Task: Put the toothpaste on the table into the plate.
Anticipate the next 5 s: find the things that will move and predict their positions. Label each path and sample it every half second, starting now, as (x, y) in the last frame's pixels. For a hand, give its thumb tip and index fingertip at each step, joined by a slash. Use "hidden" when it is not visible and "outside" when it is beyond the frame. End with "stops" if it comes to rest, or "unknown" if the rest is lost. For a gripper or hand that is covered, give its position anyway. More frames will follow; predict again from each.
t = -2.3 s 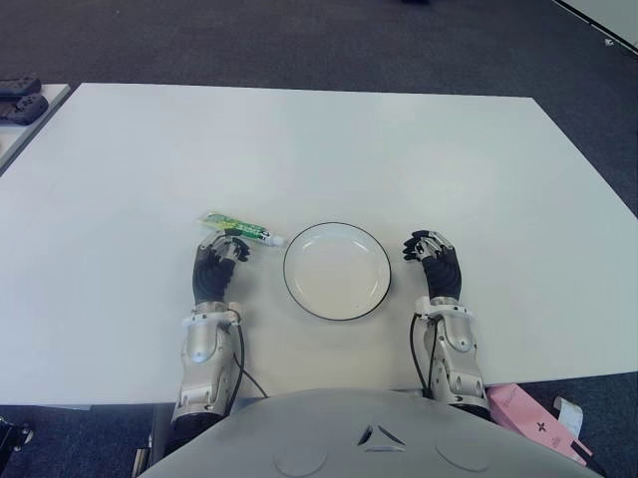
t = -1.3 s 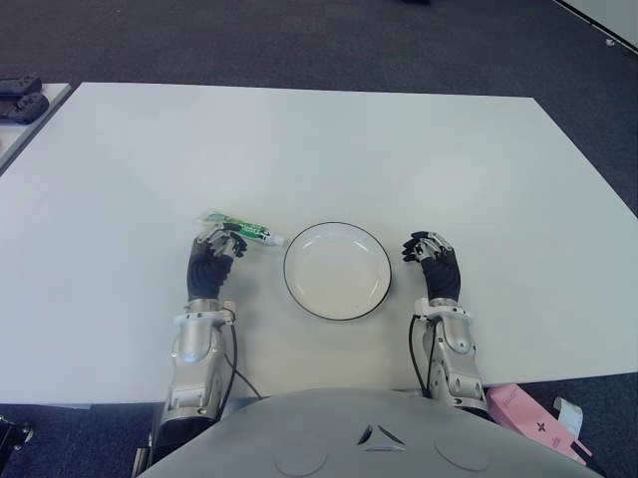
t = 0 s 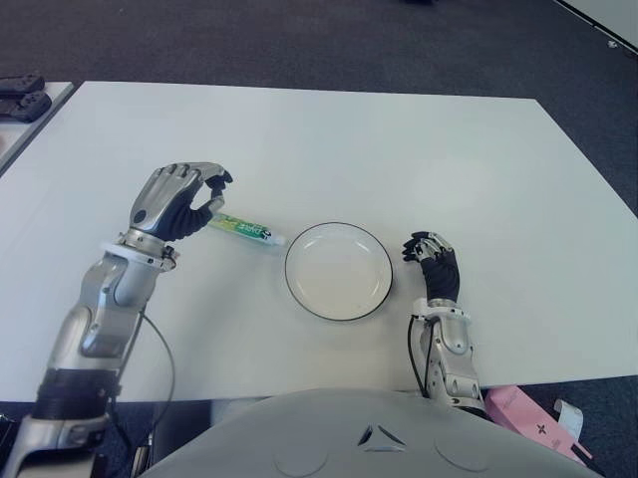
green toothpaste tube: (244, 229) (244, 229) (244, 229) (245, 229) (245, 228) (245, 228) (240, 229) (231, 225) (224, 220) stops
left robot hand: (219, 196)/(231, 179) (245, 198)/(249, 166) (261, 214)/(268, 182) (263, 232)/(274, 204) (262, 251)/(277, 226) (261, 269)/(280, 248) (257, 275)/(274, 254) (249, 257)/(263, 234) (244, 222)/(254, 194) (237, 199)/(242, 164) (231, 181)/(234, 140)
right robot hand: (418, 248)/(412, 235) (418, 248)/(413, 235) (418, 249)/(413, 236) (420, 249)/(415, 237) (422, 250)/(417, 237) (424, 251)/(419, 238) (426, 254)/(421, 241) stops

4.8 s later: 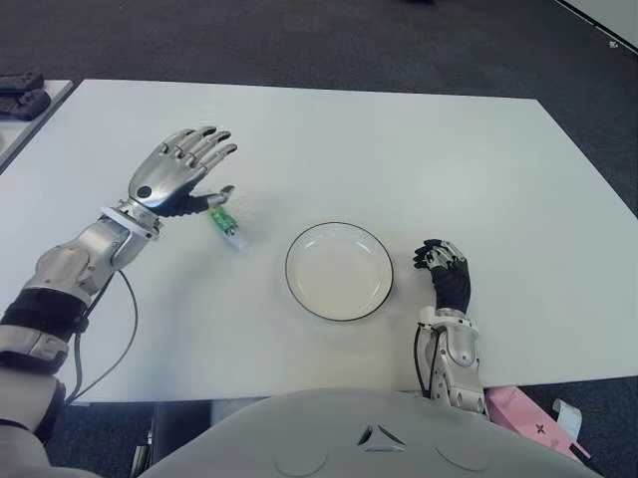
left robot hand: (233, 187)/(236, 147) (225, 181)/(230, 141) (214, 181)/(221, 141) (215, 204)/(228, 170) (213, 219)/(231, 189) (214, 235)/(234, 204) (217, 245)/(239, 220) (223, 247)/(248, 226) (239, 245)/(263, 227) (244, 244)/(265, 226) (248, 238)/(267, 221)

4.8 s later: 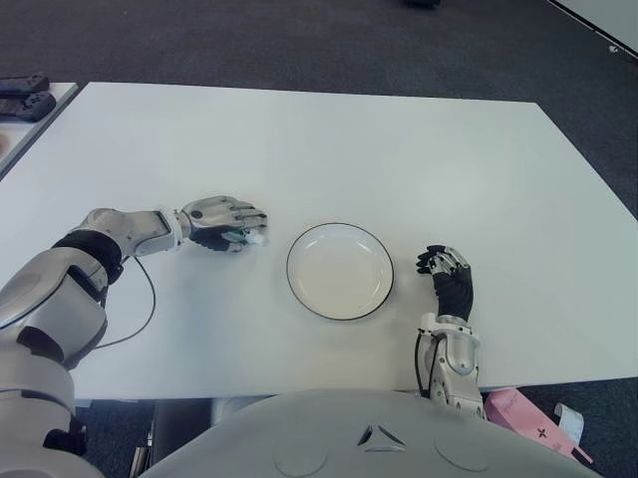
green toothpaste tube: (223, 227) (227, 223) (224, 225) (218, 231) (206, 247) (196, 255) stops
left robot hand: (245, 243)/(266, 225) (252, 228)/(270, 212) (248, 216)/(261, 211) (244, 206)/(250, 212) (229, 216)/(231, 228) (218, 218)/(223, 230) (191, 184)/(204, 185) (189, 183)/(187, 131) (177, 177)/(166, 118) (173, 189)/(176, 149) (186, 215)/(196, 186)

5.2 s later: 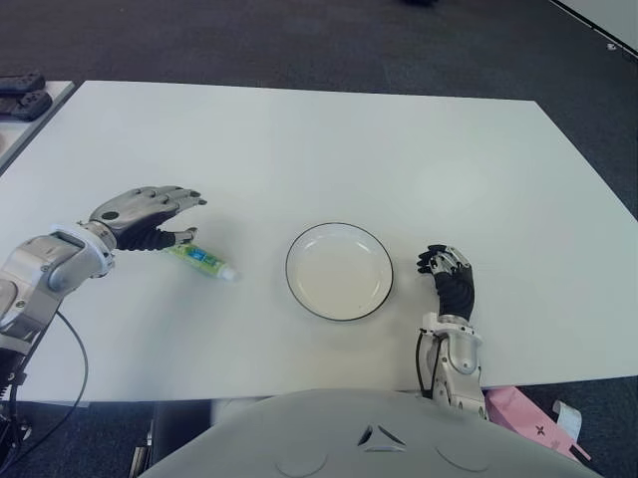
green toothpaste tube: (194, 256) (194, 256) (194, 256) (194, 257) (194, 258) (196, 256) (198, 253) (199, 251) (201, 245) (202, 240) (198, 236)
left robot hand: (195, 230)/(206, 202) (206, 250)/(219, 223) (204, 268)/(223, 237) (206, 274)/(226, 243) (208, 280)/(228, 250) (210, 276)/(229, 247) (211, 271)/(230, 243) (212, 265)/(231, 238) (216, 257)/(232, 231) (218, 251)/(232, 226) (216, 248)/(231, 225)

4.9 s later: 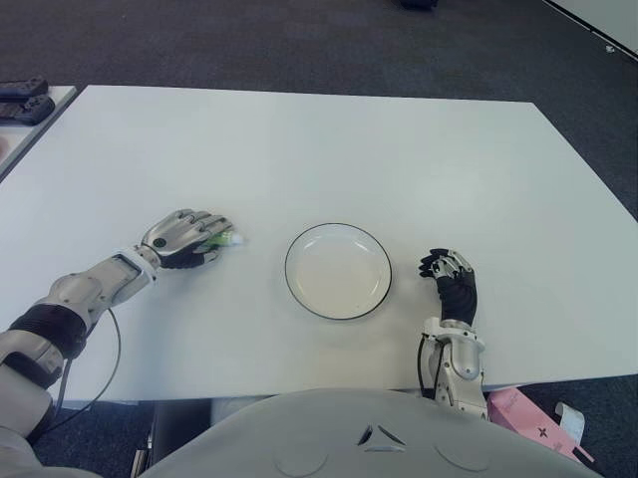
green toothpaste tube: (200, 239) (189, 226) (186, 226) (184, 226) (182, 227) stops
left robot hand: (217, 250)/(232, 225) (209, 238)/(225, 223) (211, 232)/(222, 222) (210, 230)/(219, 222) (210, 227)/(219, 222) (211, 224)/(219, 219) (209, 222)/(218, 217) (210, 208)/(221, 203) (190, 189)/(204, 182) (189, 184)/(199, 172) (186, 194)/(196, 172)

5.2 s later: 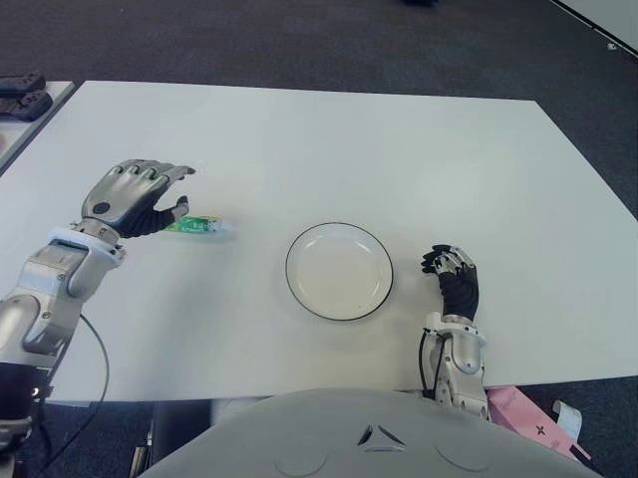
green toothpaste tube: (179, 225) (185, 225) (189, 221) (192, 218) (195, 216) (195, 216) (190, 214) (183, 211) (180, 210) (177, 209) (174, 209)
left robot hand: (184, 198)/(194, 171) (195, 232)/(204, 199) (206, 240)/(216, 210) (217, 249)/(227, 221) (221, 250)/(233, 224) (221, 244)/(234, 221) (217, 235)/(233, 215) (214, 226)/(226, 212) (215, 218)/(223, 210) (217, 210)/(223, 204) (223, 201)/(228, 195)

